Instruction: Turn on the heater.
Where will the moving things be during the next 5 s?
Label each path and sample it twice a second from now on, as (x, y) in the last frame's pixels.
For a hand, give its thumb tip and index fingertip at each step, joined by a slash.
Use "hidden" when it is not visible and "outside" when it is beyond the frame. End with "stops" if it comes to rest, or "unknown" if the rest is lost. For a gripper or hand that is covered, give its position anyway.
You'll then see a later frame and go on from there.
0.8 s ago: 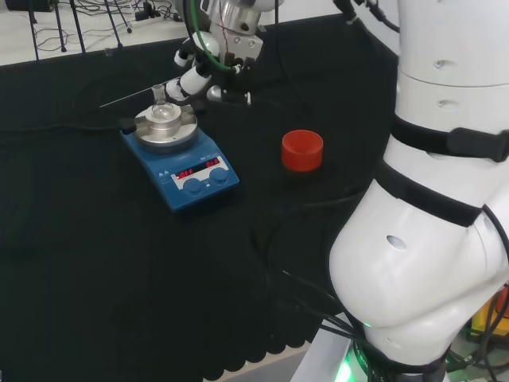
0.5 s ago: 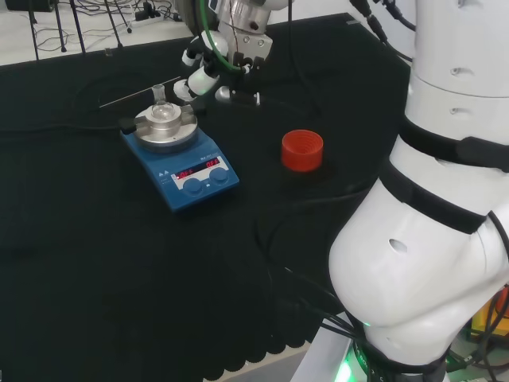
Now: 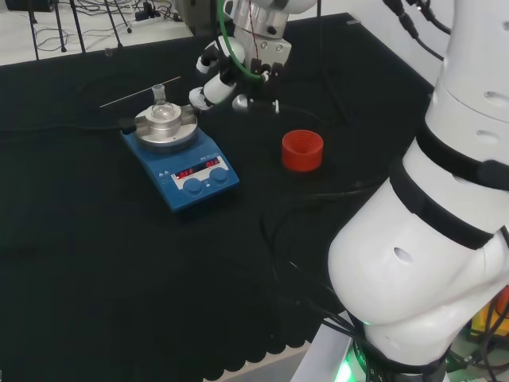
robot hand: (196, 101)/(201, 69) (209, 119)/(211, 87) (224, 137)/(216, 98) (230, 150)/(214, 117) (231, 165)/(208, 139) (223, 180)/(196, 160) (219, 189)/(189, 174) (219, 194)/(190, 181) (222, 191)/(194, 178) stops

